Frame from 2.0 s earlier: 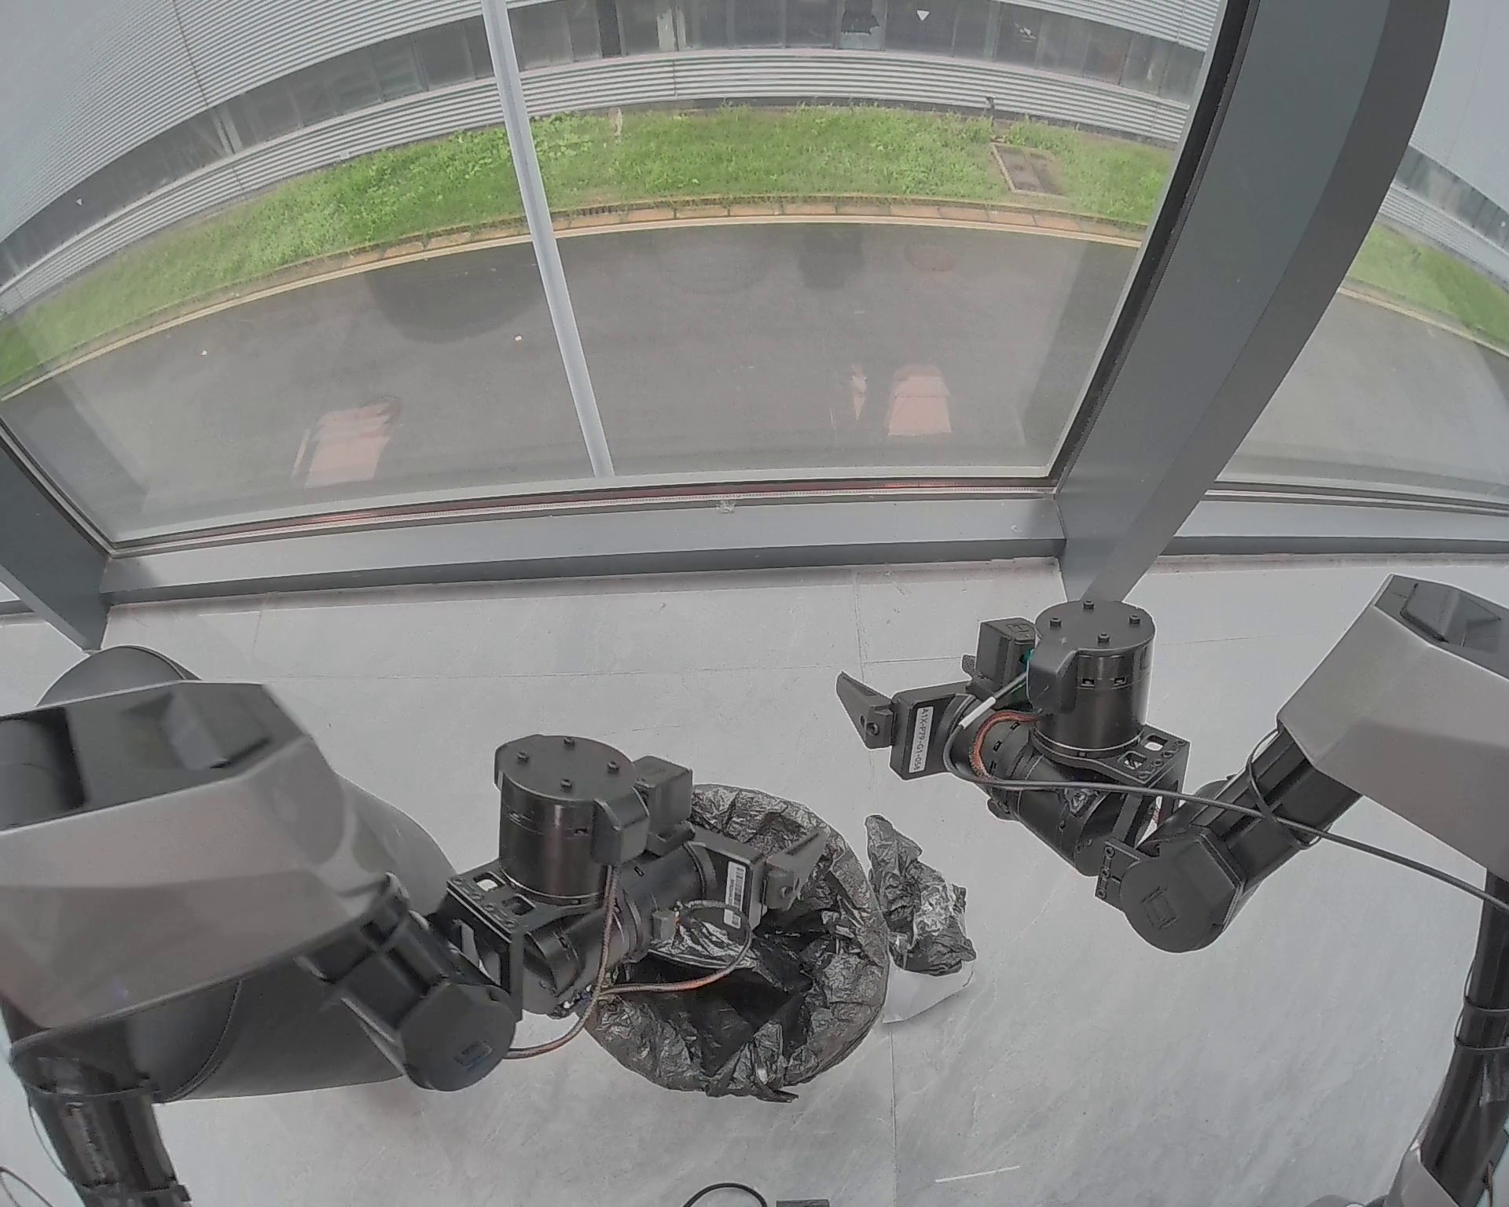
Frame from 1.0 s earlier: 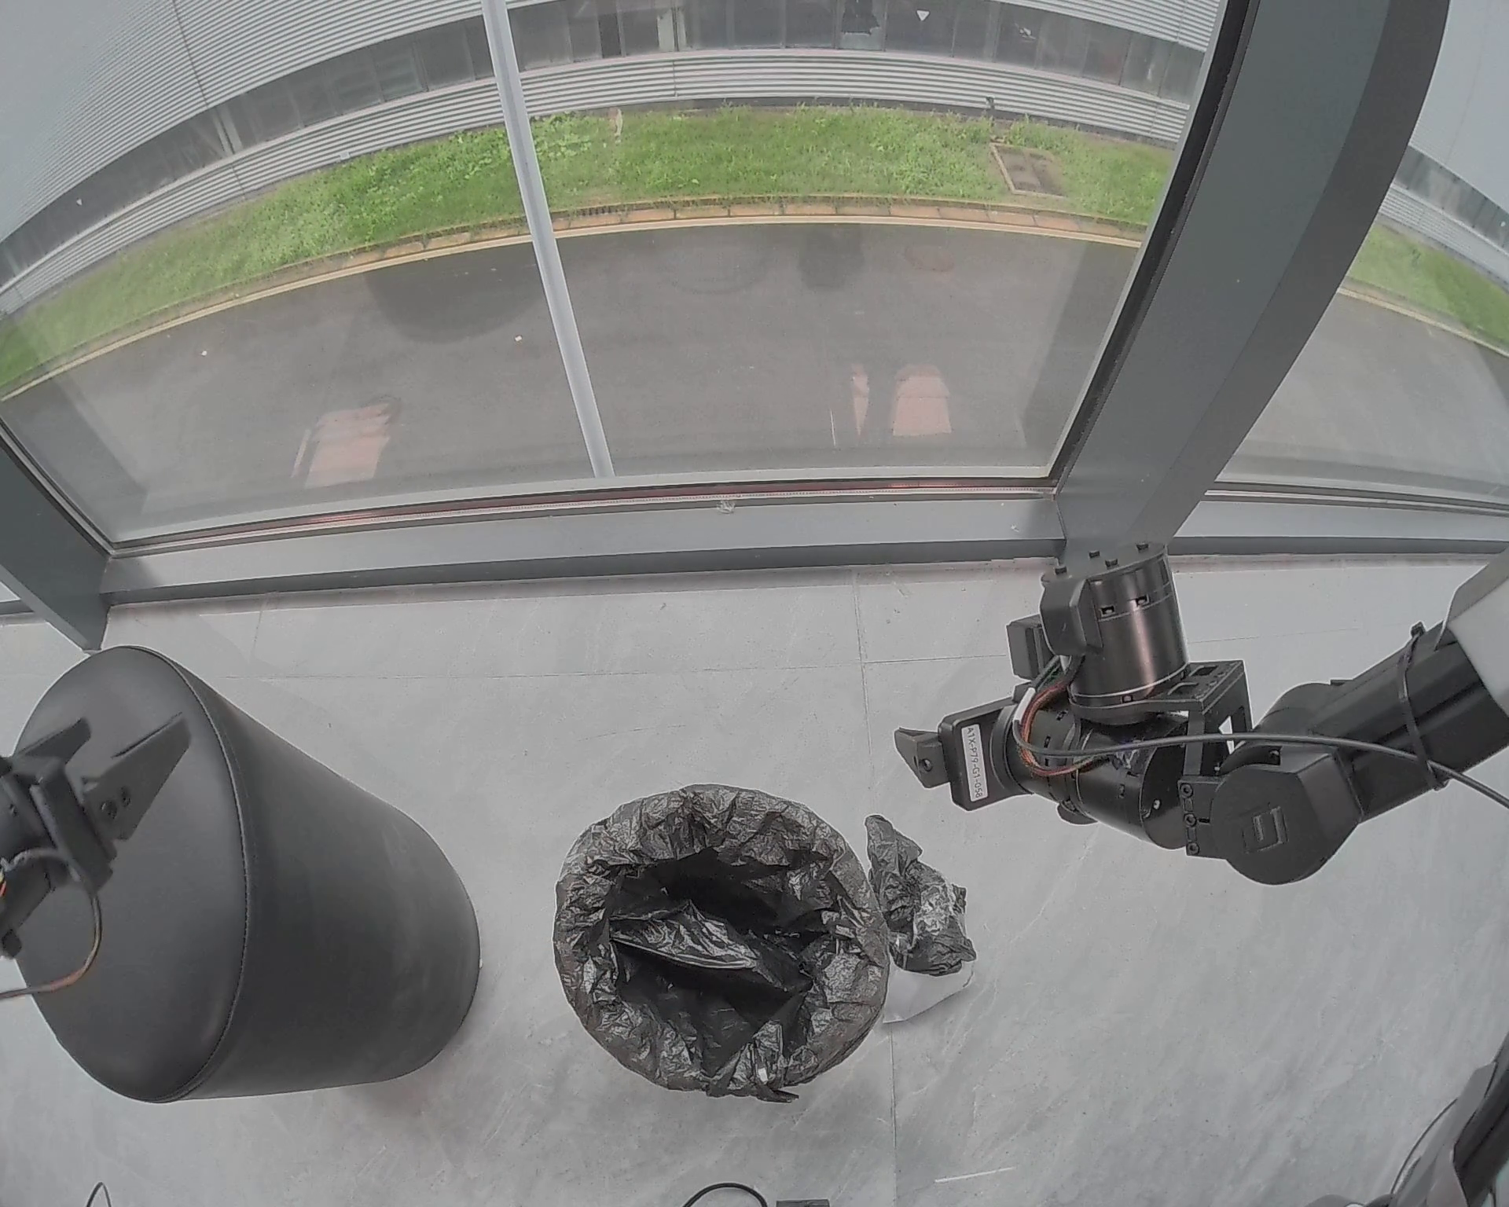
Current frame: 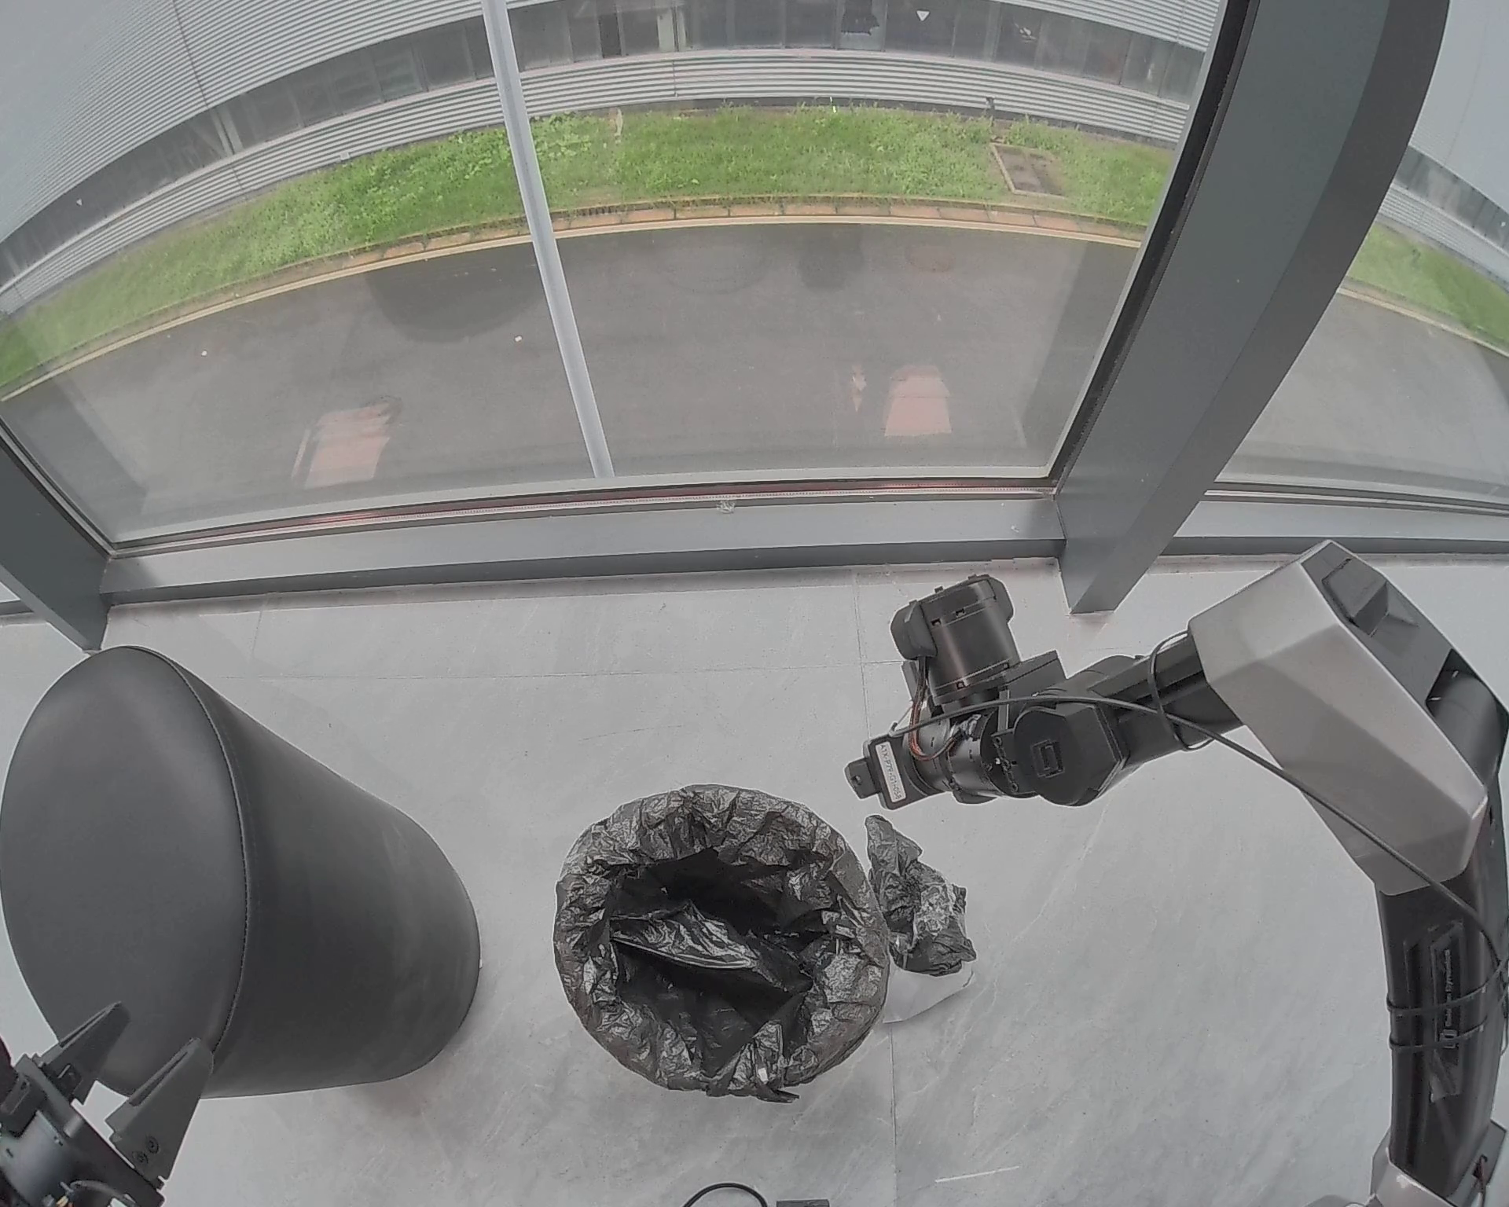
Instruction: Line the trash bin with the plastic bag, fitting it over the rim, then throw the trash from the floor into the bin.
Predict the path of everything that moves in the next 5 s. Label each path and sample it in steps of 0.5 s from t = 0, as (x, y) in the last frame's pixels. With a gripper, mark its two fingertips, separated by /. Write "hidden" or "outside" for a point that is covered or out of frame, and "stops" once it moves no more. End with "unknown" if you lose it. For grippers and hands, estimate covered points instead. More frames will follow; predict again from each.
robot's left gripper: (131, 1014)/(205, 1050) (147, 1043)/(231, 1086) (141, 1056)/(235, 1103) (137, 1055)/(230, 1104) (129, 1052)/(221, 1103) (63, 996)/(155, 1047) (77, 1009)/(183, 1071) (64, 1009)/(165, 1055) (65, 1010)/(164, 1054) (62, 1010)/(157, 1048) (41, 1004)/(148, 1045)
robot's right gripper: (856, 770)/(960, 733) (857, 799)/(949, 754) (906, 956)/(983, 898) (967, 1093)/(1041, 1039) (928, 1027)/(1012, 988) (895, 978)/(981, 943) (889, 963)/(974, 928) (887, 953)/(971, 920) (879, 925)/(963, 892) (920, 912)/(926, 909) (920, 903)/(926, 900)

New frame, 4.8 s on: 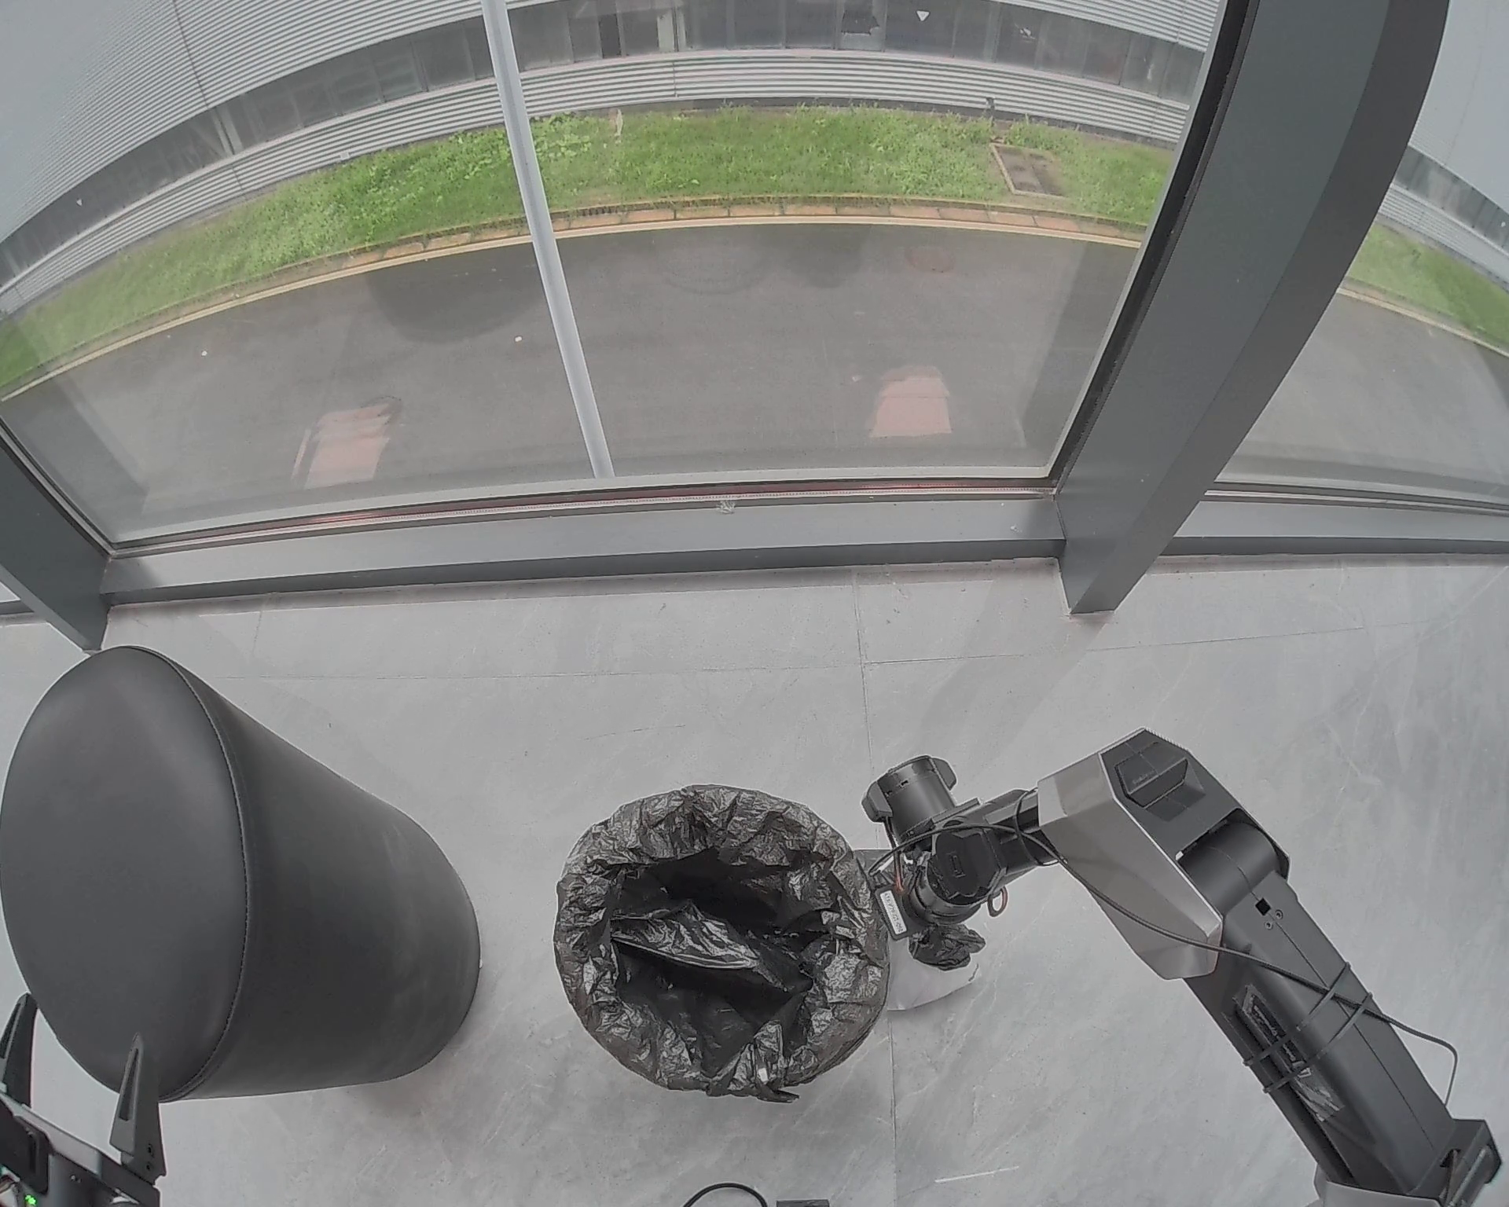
crumpled black and white trash: (924, 924) (913, 874) (902, 825) (884, 783) (837, 772) (790, 761) (740, 844) (707, 886) (687, 913) (692, 926) (707, 928)
robot's left gripper: (41, 1002)/(147, 1042) (89, 1041)/(199, 1095) stops
robot's right gripper: (922, 907)/(928, 904) (906, 890)/(913, 887) (881, 821)/(888, 818) (894, 739)/(901, 734) (837, 647)/(844, 641) (789, 730)/(797, 723) (740, 806)/(748, 798) (705, 853)/(712, 845) (681, 879)/(688, 871) (683, 892)/(690, 884) (683, 896)/(699, 878)

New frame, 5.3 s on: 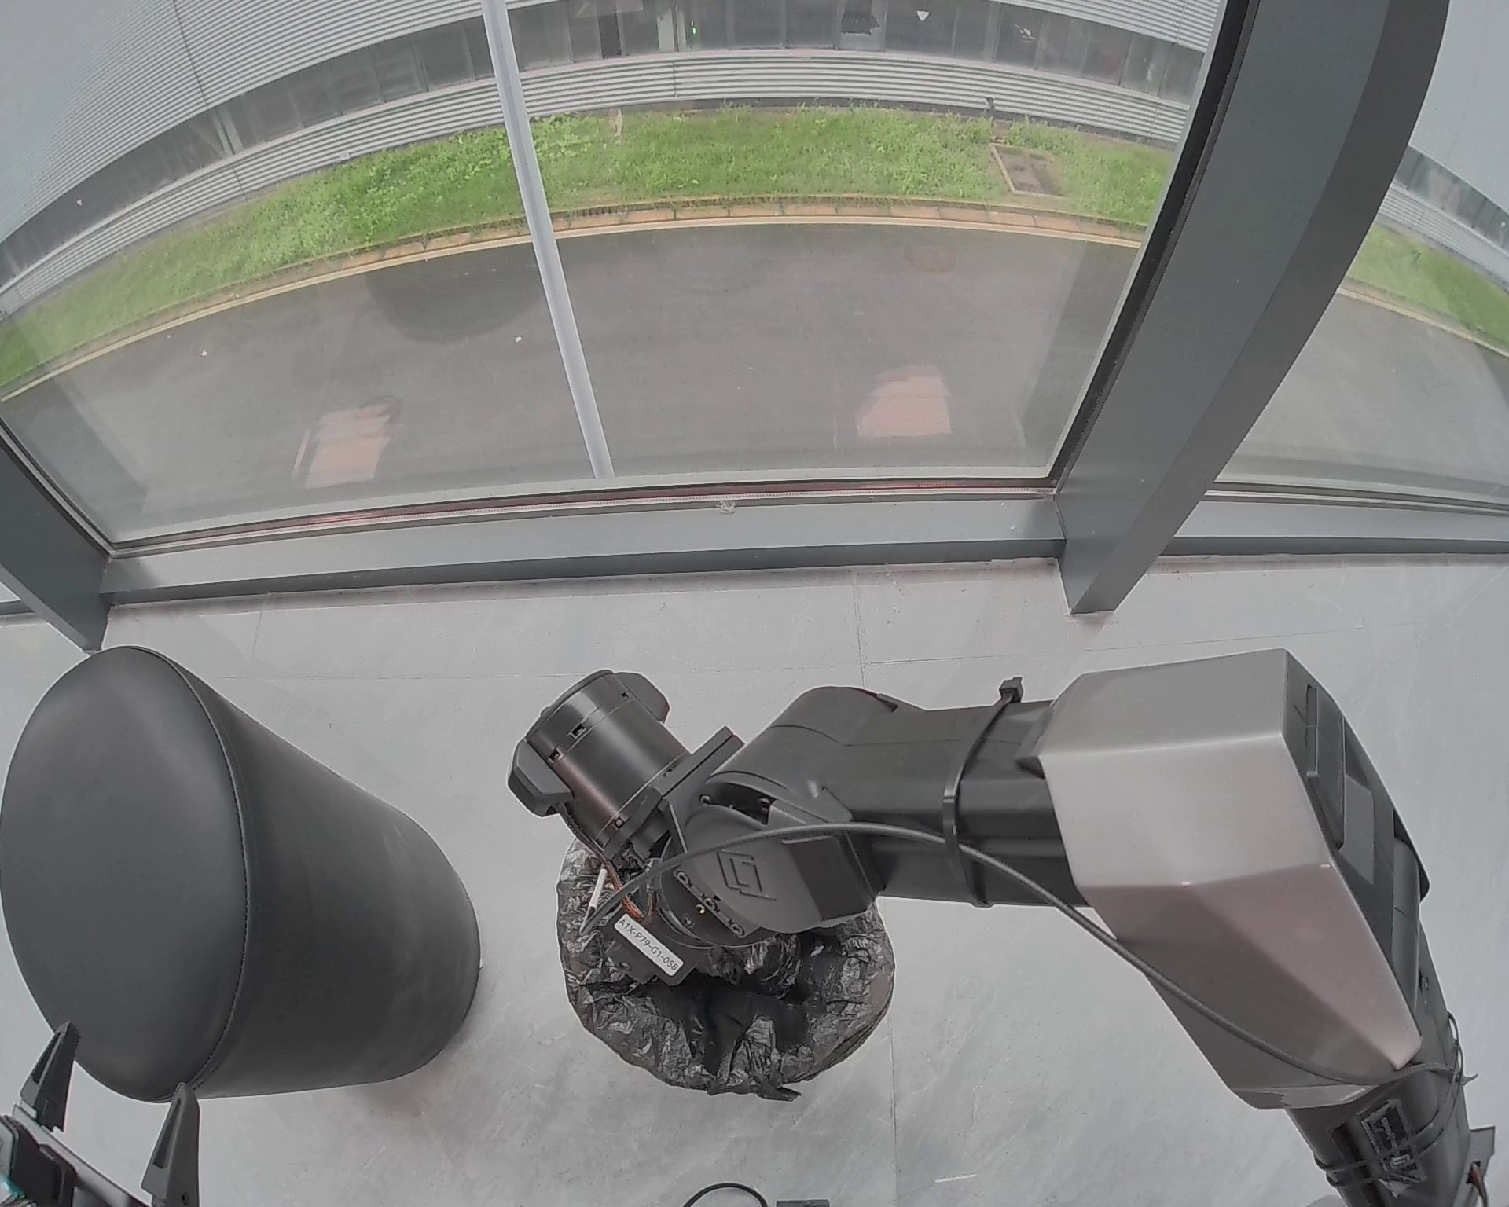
robot's right gripper: (642, 938)/(738, 835) (643, 943)/(738, 839) (682, 905)/(687, 900) (695, 902)/(699, 898) (686, 903)/(690, 899) (722, 886)/(726, 882) (751, 899)/(754, 896) (696, 927)/(699, 923) (696, 966)/(699, 962) (738, 981)/(741, 978) (783, 962)/(786, 959)

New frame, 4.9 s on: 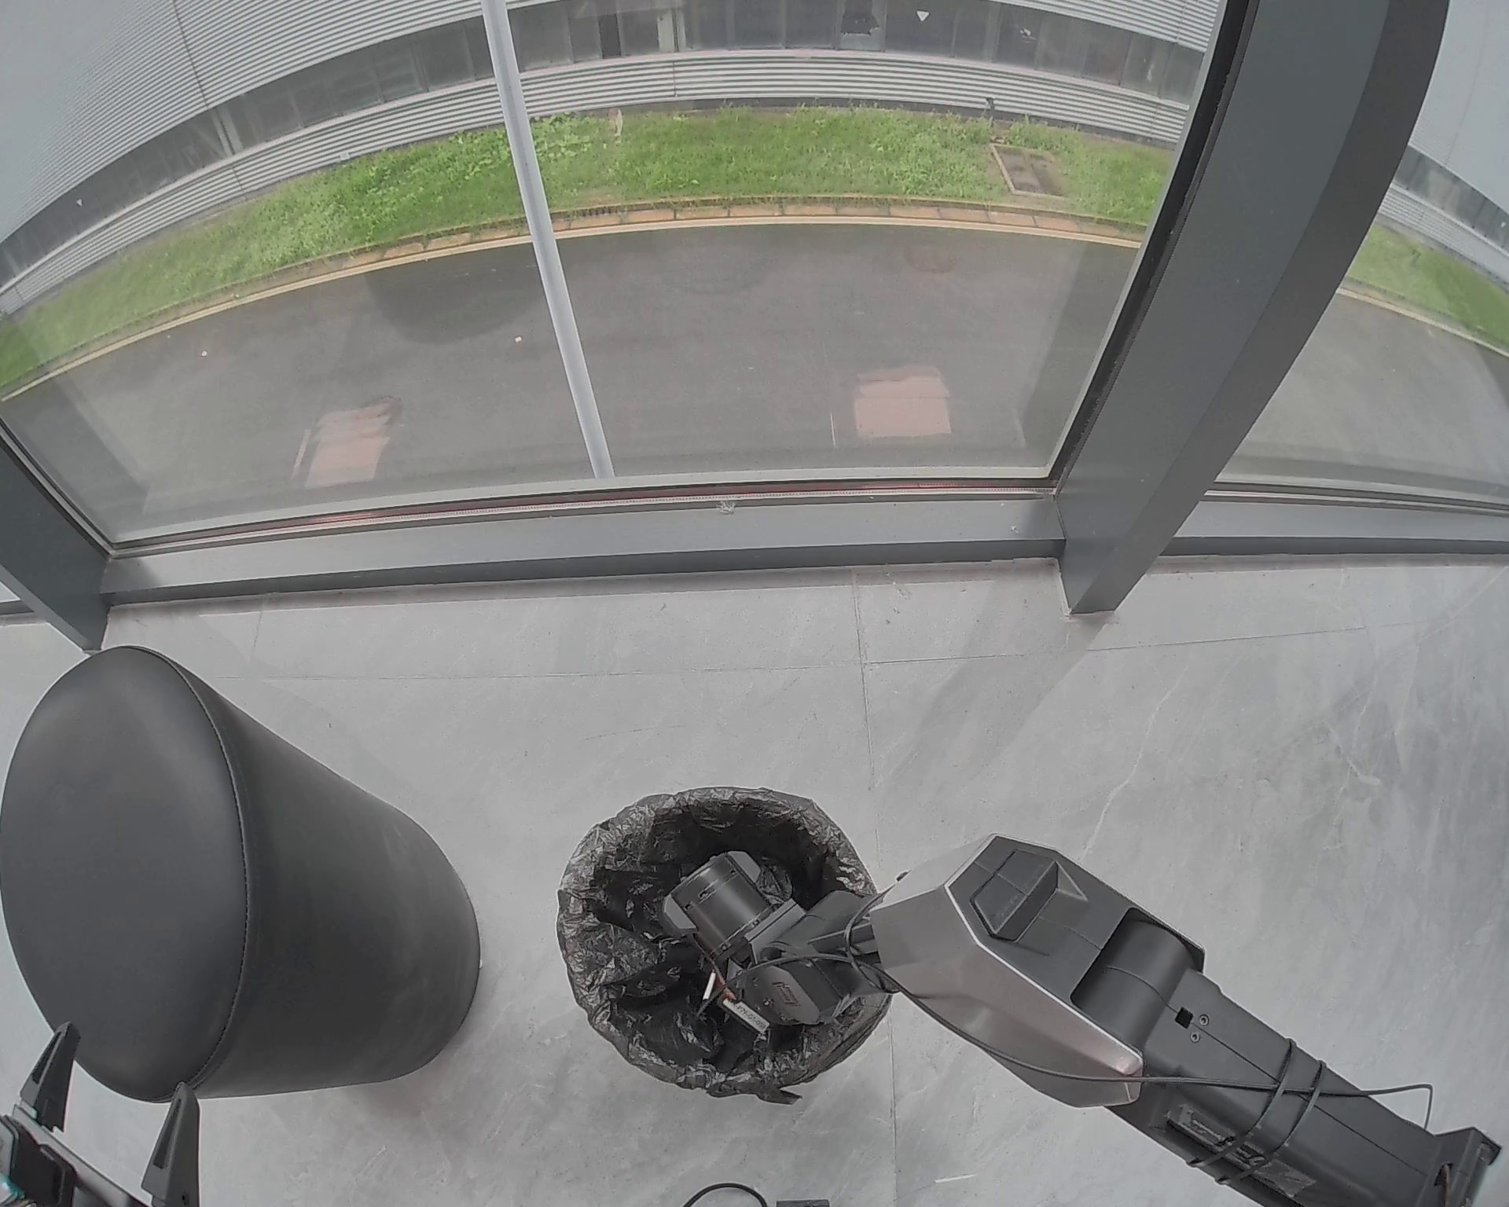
trash bin with black liner: (726, 943) (743, 936) (757, 931) (770, 926) (776, 922) stops
crumpled black and white trash: (745, 931) (762, 926) (775, 921) (786, 916) (791, 913) stops
robot's right gripper: (777, 967)/(779, 964) (793, 945)/(796, 942) (805, 929)/(808, 925) (826, 916)/(830, 913) (833, 906)/(836, 903) (807, 889)/(810, 886) (777, 870)/(780, 867) (752, 845)/(755, 841) (752, 772)/(756, 767) (807, 637)/(813, 631) (1046, 480)/(1052, 474)

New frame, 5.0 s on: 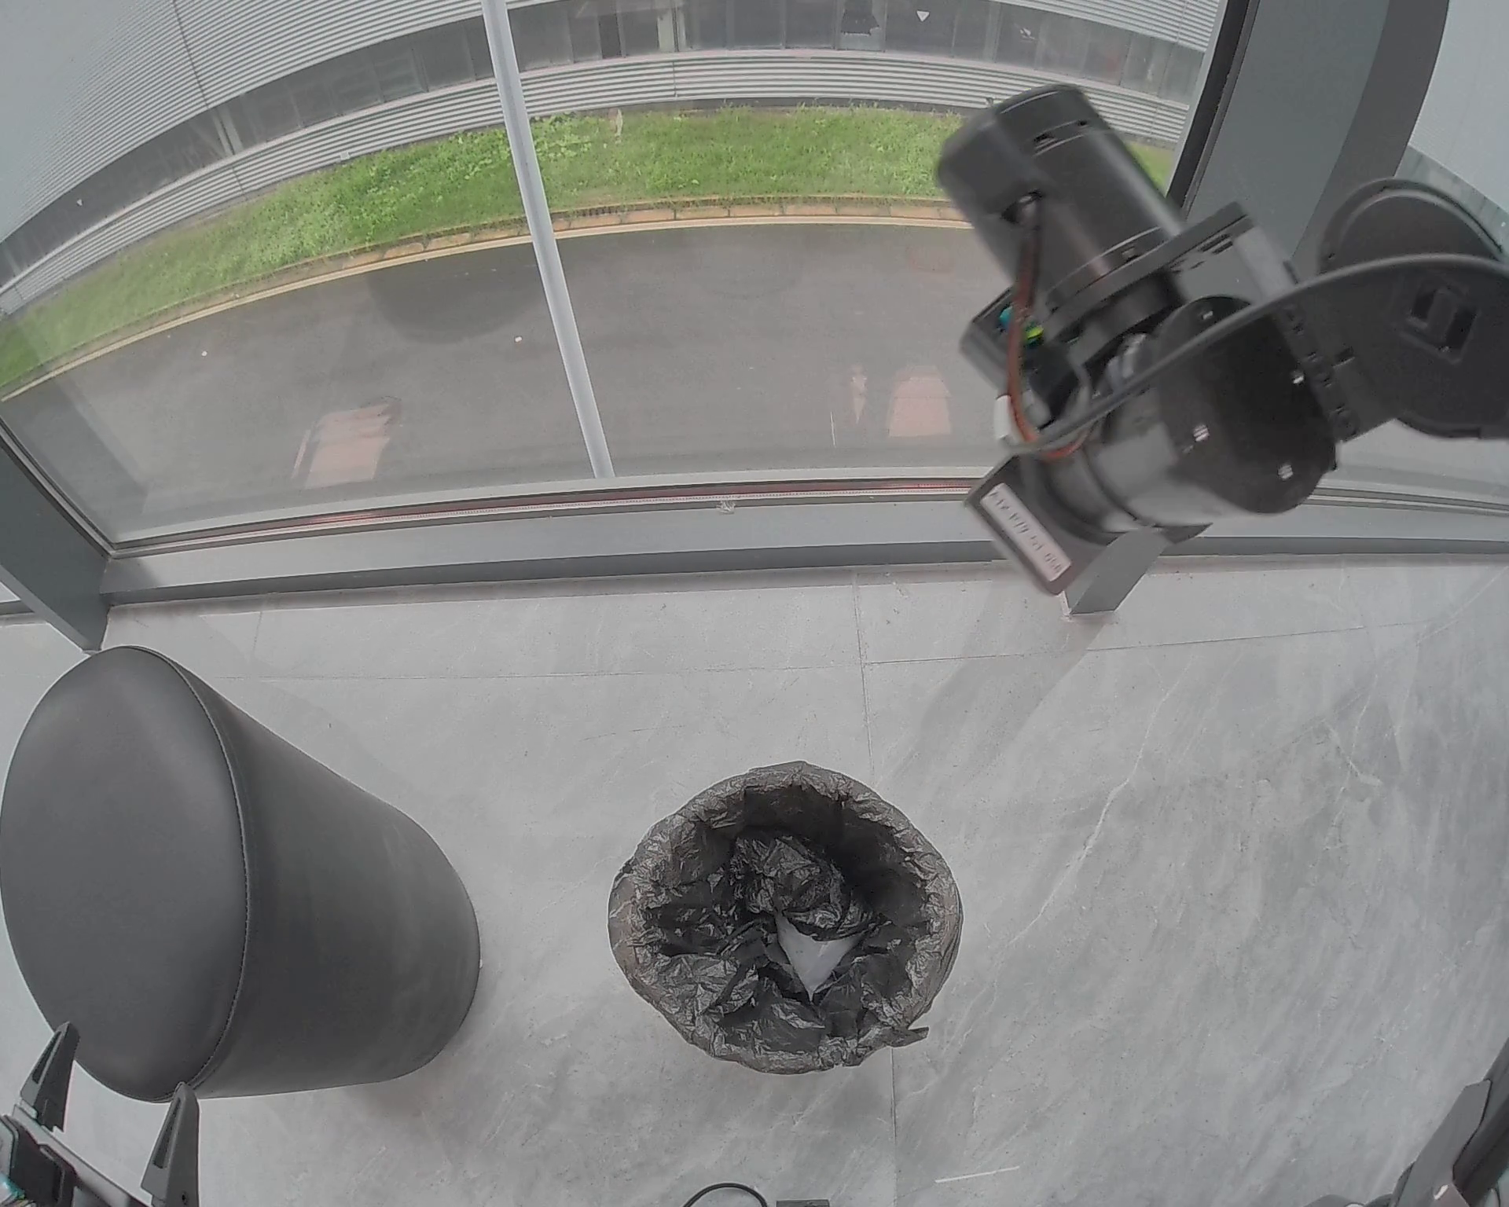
robot's right gripper: (1046, 480)/(1052, 474) (1366, 425)/(1371, 421) outside outside outside outside outside outside outside outside (1489, 964)/(1493, 962)

